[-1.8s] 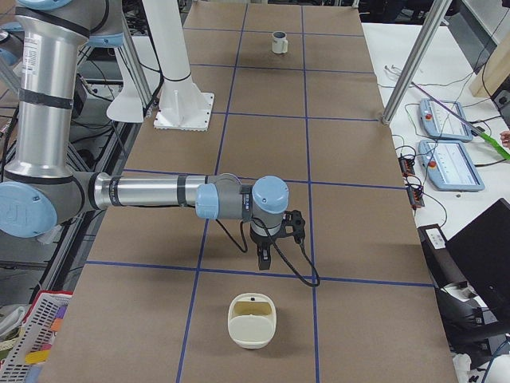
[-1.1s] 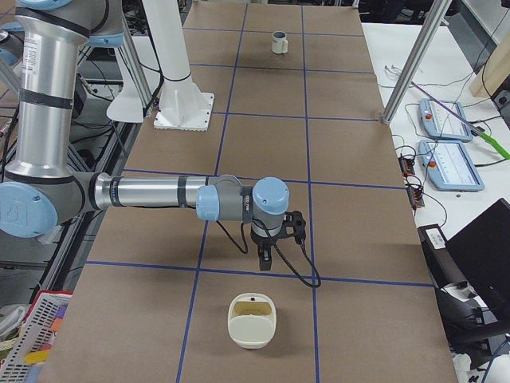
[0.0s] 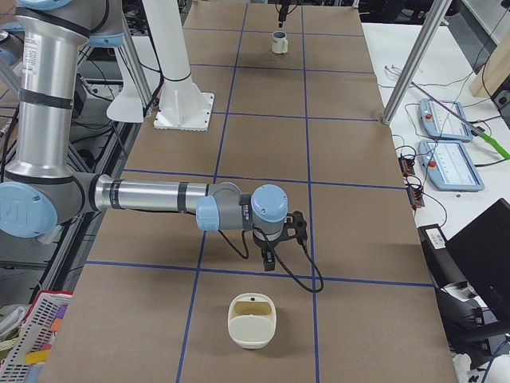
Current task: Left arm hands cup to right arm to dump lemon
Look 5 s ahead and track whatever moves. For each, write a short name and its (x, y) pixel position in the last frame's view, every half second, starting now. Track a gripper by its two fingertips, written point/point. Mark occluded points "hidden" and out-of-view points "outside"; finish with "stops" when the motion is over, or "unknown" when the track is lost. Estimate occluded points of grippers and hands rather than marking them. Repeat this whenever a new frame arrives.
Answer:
white mug: (280, 43) (280, 43) (280, 43) (280, 42) (282, 41) (283, 39) (285, 44) (288, 60) (291, 77) (294, 86) (298, 90)
robot's left gripper: (284, 20)/(280, 26) (279, 27)/(275, 33) (278, 28)/(275, 34) (279, 30)/(277, 36) (277, 34)/(277, 34) (281, 30)/(281, 30) (280, 37)/(281, 37) (275, 59)/(275, 59) (279, 71)/(280, 72) (289, 79)/(290, 80) (289, 82)/(290, 82)
robot's right gripper: (263, 237)/(267, 264) (263, 239)/(267, 266) (262, 240)/(266, 267) (262, 240)/(266, 267) (263, 237)/(267, 264) (267, 223)/(273, 249) (280, 197)/(285, 220) (290, 164)/(293, 185) (286, 131)/(290, 150) (274, 107)/(279, 124) (270, 96)/(276, 111)

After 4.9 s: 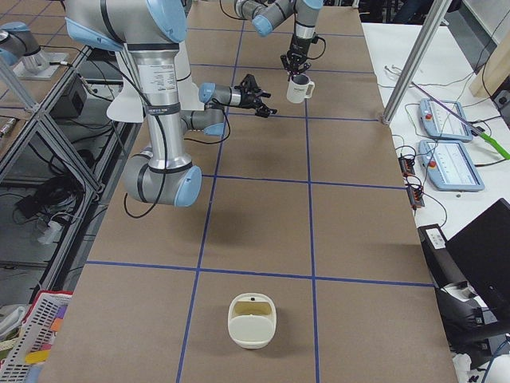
white mug: (299, 89) (295, 92) (292, 94) (290, 96) (287, 97) (285, 97) (282, 97) (281, 97) (280, 97) (279, 101) (279, 119)
robot's left gripper: (290, 81)/(291, 82) (285, 85)/(286, 85) (284, 85)/(285, 86) (280, 88)/(280, 89) (277, 89)/(278, 90) (275, 89)/(276, 90) (273, 90)/(273, 90) (271, 89)/(271, 90) (270, 89)/(270, 89) (266, 76)/(278, 81) (272, 58)/(291, 64)
robot's right gripper: (271, 98)/(276, 112) (269, 94)/(274, 108) (274, 94)/(278, 108) (277, 93)/(281, 107) (278, 93)/(282, 107) (278, 94)/(282, 107) (278, 94)/(282, 107) (278, 94)/(283, 107) (279, 95)/(283, 107) (279, 97)/(283, 109) (278, 114)/(282, 126)

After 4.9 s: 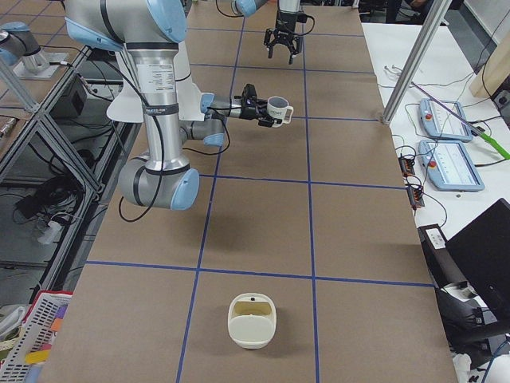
white mug: (278, 112) (283, 160) (282, 196) (278, 223) (274, 250) (268, 267) (261, 274) (258, 278) (260, 281) stops
robot's left gripper: (271, 59)/(290, 65) (278, 56)/(296, 61) (279, 56)/(297, 61) (279, 56)/(298, 61) (279, 56)/(298, 61) (279, 56)/(298, 61) (279, 56)/(298, 61) (278, 54)/(297, 59) (282, 51)/(301, 55) (286, 49)/(305, 52) (288, 47)/(308, 50)
robot's right gripper: (278, 111)/(282, 122) (278, 146)/(283, 161) (286, 216)/(291, 238) (280, 241)/(278, 268) (279, 245)/(271, 266) (280, 254)/(268, 266) (272, 269)/(260, 273) (274, 272)/(261, 271) (273, 279)/(262, 272) (271, 287)/(260, 276) (270, 287)/(260, 273)

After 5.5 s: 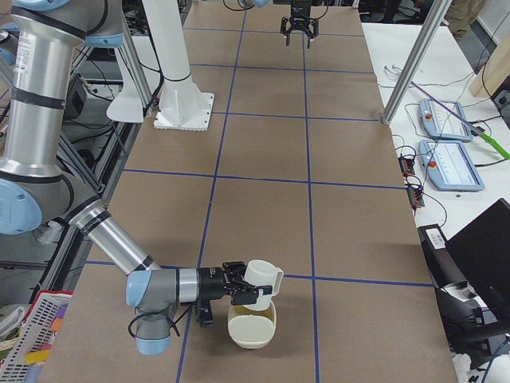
white mug: (261, 285) (269, 264) (286, 243) (309, 220) (330, 196) (325, 158) (307, 121) (296, 108) (287, 100) (279, 95) (278, 93)
robot's left gripper: (289, 46)/(308, 49) (289, 46)/(308, 49) (289, 46)/(308, 49) (287, 45)/(306, 48) (283, 48)/(302, 51) (281, 52)/(300, 55) (287, 59)/(305, 62) (285, 62)/(301, 69) (273, 71)/(285, 80) (268, 76)/(276, 84) (268, 77)/(275, 84)
robot's right gripper: (273, 288)/(264, 271) (281, 266)/(269, 253) (301, 232)/(286, 232) (326, 203)/(313, 216) (331, 181)/(325, 203) (325, 151)/(323, 171) (307, 116)/(306, 131) (292, 102)/(291, 114) (284, 96)/(284, 108) (282, 94)/(282, 106) (281, 91)/(280, 103)

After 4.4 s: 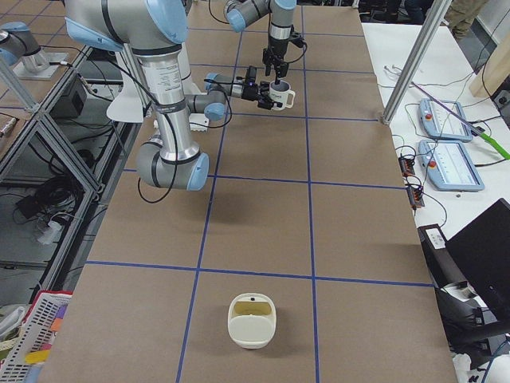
white mug: (280, 95) (278, 94) (277, 92) (277, 91) (277, 90) (277, 89) (276, 85) (276, 74) (277, 61) (278, 54) (280, 46)
robot's left gripper: (268, 75)/(278, 84) (268, 77)/(275, 84) (268, 77)/(275, 84) (269, 79)/(274, 83) (271, 80)/(272, 82) (270, 79)/(271, 80) (270, 75)/(271, 75) (271, 61)/(271, 61) (273, 50)/(274, 51) (282, 37)/(282, 38) (286, 28)/(286, 29)
robot's right gripper: (283, 94)/(283, 106) (281, 92)/(281, 104) (280, 90)/(280, 102) (280, 90)/(280, 102) (280, 90)/(279, 102) (279, 91)/(278, 104) (275, 98)/(275, 110) (276, 106)/(276, 118) (284, 120)/(286, 132) (290, 144)/(295, 158) (287, 169)/(293, 189)

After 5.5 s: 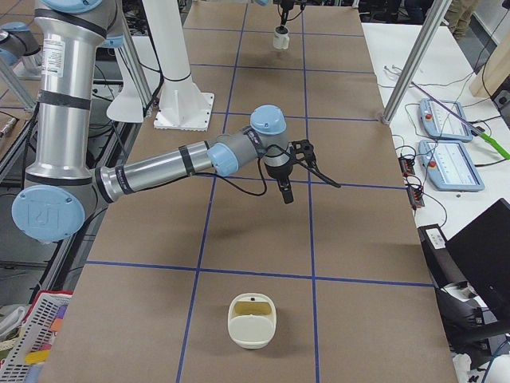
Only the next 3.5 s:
robot's left gripper: (281, 28)/(281, 29) (279, 30)/(279, 30) (284, 17)/(283, 23) outside/(287, 5) outside stops
robot's right gripper: (282, 180)/(289, 202) (281, 183)/(287, 205) (281, 184)/(287, 206) (273, 204)/(281, 228) (259, 226)/(264, 253) (258, 229)/(262, 255) stops

